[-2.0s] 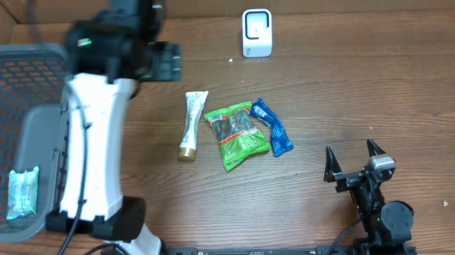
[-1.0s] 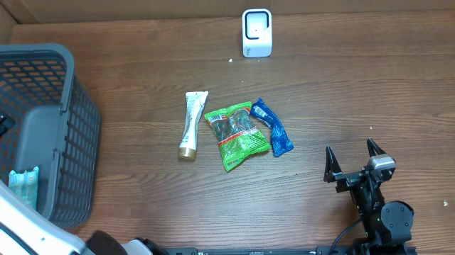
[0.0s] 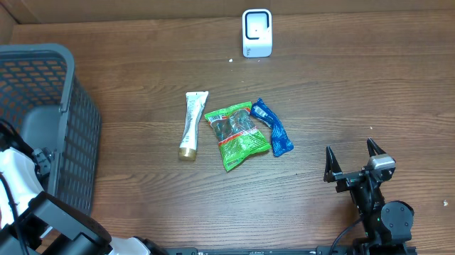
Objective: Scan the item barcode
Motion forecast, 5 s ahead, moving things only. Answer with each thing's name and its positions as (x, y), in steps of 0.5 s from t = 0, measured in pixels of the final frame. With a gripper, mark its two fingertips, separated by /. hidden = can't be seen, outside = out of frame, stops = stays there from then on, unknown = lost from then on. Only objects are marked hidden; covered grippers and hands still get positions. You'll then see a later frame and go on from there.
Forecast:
teal wrapped packet: hidden hidden hidden hidden hidden hidden (41, 122) (28, 67) (109, 59) (156, 106) (163, 121)
left gripper: (37, 174)/(11, 178) (37, 183)/(13, 188) (36, 184)/(14, 190) (33, 188)/(16, 193) (30, 188)/(18, 193) (36, 154)/(26, 157) (43, 119)/(33, 122) (33, 65)/(21, 68) (115, 59)/(101, 59) (162, 103)/(151, 102) (169, 120)/(158, 119)

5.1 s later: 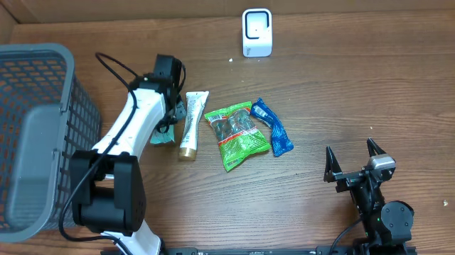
left gripper: (170, 123)/(159, 122) (173, 126)/(160, 124) (176, 113)/(156, 111) (172, 101)/(147, 99) (149, 102)/(123, 103) (104, 108)/(79, 111) (93, 108)/(68, 113) (82, 109)/(58, 114) stops

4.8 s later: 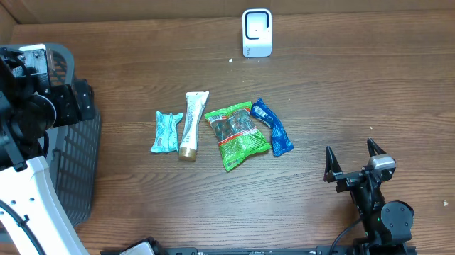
blue snack packet: (273, 127) (273, 127) (273, 127) (273, 127) (273, 127) (275, 127) (276, 127) (282, 132) (289, 102) (290, 106) (294, 113)
right gripper: (328, 147)/(369, 139) (319, 150)/(358, 137) (306, 110)/(340, 97) (291, 108)/(310, 101) (281, 110)/(289, 107) (278, 117)/(284, 115) (274, 125)/(279, 123) (279, 129)/(284, 128) (283, 98)/(287, 100) (286, 108)/(290, 109) (287, 113)/(292, 114)

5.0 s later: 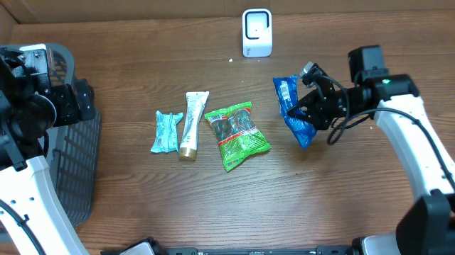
blue snack packet: (294, 112) (296, 128) (297, 138) (298, 138) (298, 138) (297, 96) (297, 54) (298, 19) (287, 15) (280, 19) (279, 21)
right gripper: (287, 113)/(291, 113) (288, 125)/(293, 125) (289, 133)/(295, 133) (291, 132)/(296, 131) (293, 130)/(297, 130) (291, 90)/(296, 91) (290, 50)/(294, 52) (288, 17)/(292, 18) (278, 9)/(282, 11) (273, 13)/(277, 14) (272, 14)/(277, 16)

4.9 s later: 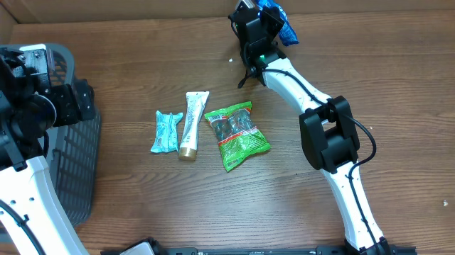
blue snack packet: (279, 21) (279, 21) (278, 28) (273, 48) (300, 72) (361, 99) (365, 118) stops
right gripper: (272, 14)/(277, 16) (272, 15)/(277, 16) (273, 21)/(277, 23) (270, 42)/(274, 43) (296, 61)/(300, 63) (353, 82)/(357, 84) (350, 103)/(360, 105) (316, 65)/(331, 64) (245, 108)/(254, 108) (243, 115)/(250, 113) (241, 122)/(247, 119)

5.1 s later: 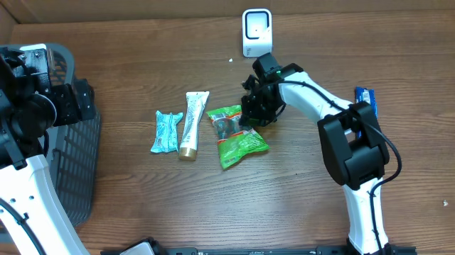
green snack bag: (237, 134) (257, 132) (266, 134) (272, 126) (284, 100) (295, 87) (304, 83) hidden hidden (299, 18) (284, 14)
right gripper: (241, 123)/(246, 120) (256, 117)/(261, 115) (264, 119)/(269, 118) (272, 113)/(277, 112) (284, 85)/(289, 87) (294, 72)/(298, 74) (301, 64)/(305, 66) (309, 8)/(313, 10) (299, 7)/(303, 9) (289, 6)/(293, 7) (276, 8)/(280, 10)

